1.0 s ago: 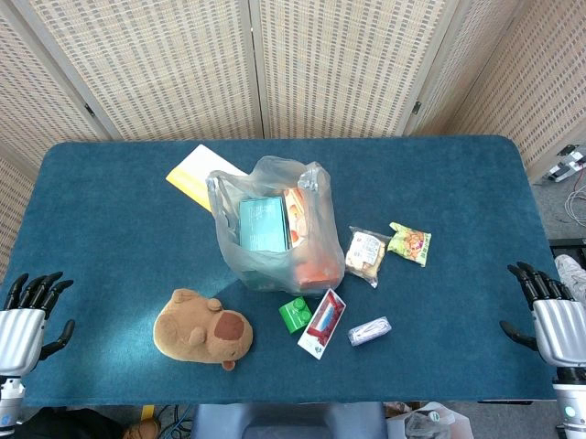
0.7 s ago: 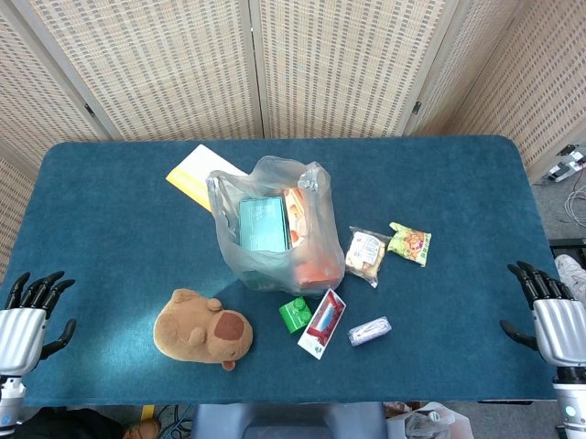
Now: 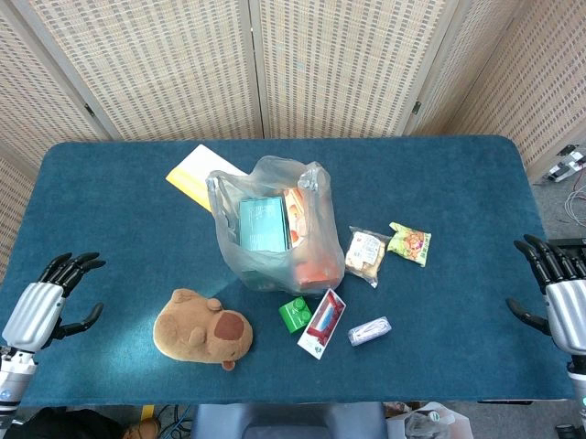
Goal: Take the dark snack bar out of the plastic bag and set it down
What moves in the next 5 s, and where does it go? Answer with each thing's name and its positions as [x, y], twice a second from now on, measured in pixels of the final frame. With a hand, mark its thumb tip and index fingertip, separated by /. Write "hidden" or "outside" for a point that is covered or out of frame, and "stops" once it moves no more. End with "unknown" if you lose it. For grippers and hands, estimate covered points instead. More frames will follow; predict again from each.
translucent plastic bag: [277, 228] [277, 228] [277, 228] [277, 228] [277, 228] [277, 228] [278, 228] [280, 229] [279, 232] [274, 237] [273, 242]
teal box: [263, 229] [263, 229] [263, 229] [263, 229] [263, 229] [263, 229] [263, 230] [263, 231] [262, 234] [255, 240] [249, 247]
orange snack box: [306, 236] [306, 236] [306, 236] [306, 236] [306, 236] [306, 236] [306, 236] [307, 237] [307, 239] [297, 244] [289, 250]
left robot hand: [101, 304]/[105, 262] [135, 288]/[142, 234] [153, 224]/[175, 210] [151, 228]/[189, 196] [166, 220]/[210, 194] [179, 211]/[226, 191] [189, 207]/[241, 191] [198, 207]/[251, 194] [199, 204]/[253, 194] [194, 201]/[250, 192] [201, 205]/[255, 197]
right robot hand: [507, 299]/[514, 241] [504, 265]/[516, 203] [493, 241]/[505, 173] [487, 238]/[498, 169] [452, 220]/[450, 150] [396, 204]/[378, 134] [355, 194]/[330, 123] [319, 191]/[286, 123] [287, 189]/[244, 122] [270, 191]/[225, 116] [264, 193]/[220, 108]

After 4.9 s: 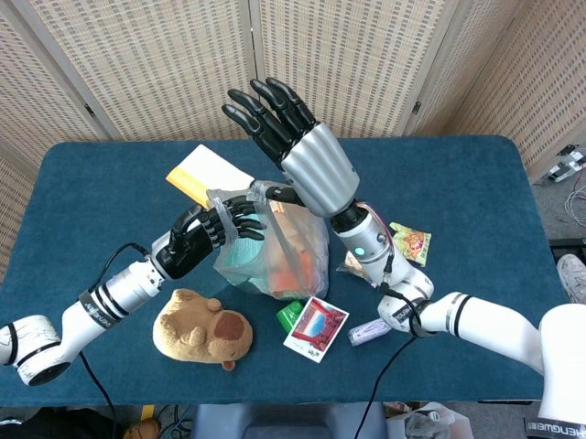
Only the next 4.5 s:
translucent plastic bag: [273, 241] [274, 244] [269, 256] [266, 261] [265, 261] [267, 258] [268, 254] [259, 253] [251, 250] [246, 248]
teal box: [249, 246] [251, 251] [247, 264] [244, 267] [243, 266] [246, 262] [250, 259] [237, 262] [225, 257] [218, 253]
orange snack box: [289, 249] [287, 253] [284, 261] [285, 263] [286, 262] [287, 261] [288, 258] [277, 260] [266, 259] [261, 257]
green toy block: [293, 316] [291, 319] [292, 324] [292, 327] [292, 327] [292, 327] [292, 327] [290, 331] stops
left robot hand: [200, 206]/[253, 198] [206, 201]/[266, 197] [217, 203]/[274, 201] [221, 199]/[272, 203] [218, 190]/[268, 198] [215, 186]/[264, 194] [210, 184]/[264, 194] [215, 205]/[261, 189] [219, 199]/[238, 183] [222, 191]/[222, 178]
right robot hand: [266, 192]/[223, 107] [259, 198]/[210, 113] [252, 205]/[199, 122] [249, 213]/[192, 137] [251, 216]/[192, 149] [263, 224]/[209, 170] [294, 233]/[248, 182] [371, 239]/[347, 180] [420, 272]/[401, 210] [444, 295]/[426, 232]

